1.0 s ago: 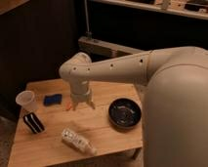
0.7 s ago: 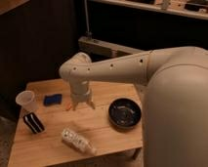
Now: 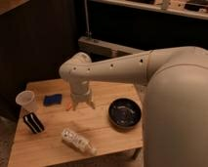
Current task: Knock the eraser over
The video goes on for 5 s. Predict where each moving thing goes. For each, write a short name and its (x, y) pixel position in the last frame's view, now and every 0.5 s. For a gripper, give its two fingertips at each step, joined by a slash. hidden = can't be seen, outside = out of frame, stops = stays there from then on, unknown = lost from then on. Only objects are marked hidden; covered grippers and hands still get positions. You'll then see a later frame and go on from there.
robot's right gripper: (74, 109)/(94, 107) (74, 109)/(94, 107) (74, 109)/(94, 107) (74, 109)/(94, 107) (74, 109)/(94, 107) (74, 109)/(94, 107) (74, 109)/(94, 107) (67, 108)/(87, 104) (63, 111)/(77, 106) (56, 120)/(58, 119) (46, 127)/(48, 126)

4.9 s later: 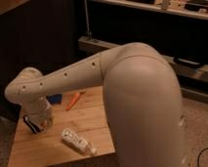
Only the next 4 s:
robot's right gripper: (47, 126)/(49, 125) (46, 129)/(48, 127) (44, 128)/(46, 127) (38, 127)/(39, 126) (36, 127)/(37, 126) (32, 127)/(33, 126) (32, 121)/(33, 121) (37, 116)/(39, 115) (30, 121)/(44, 112)

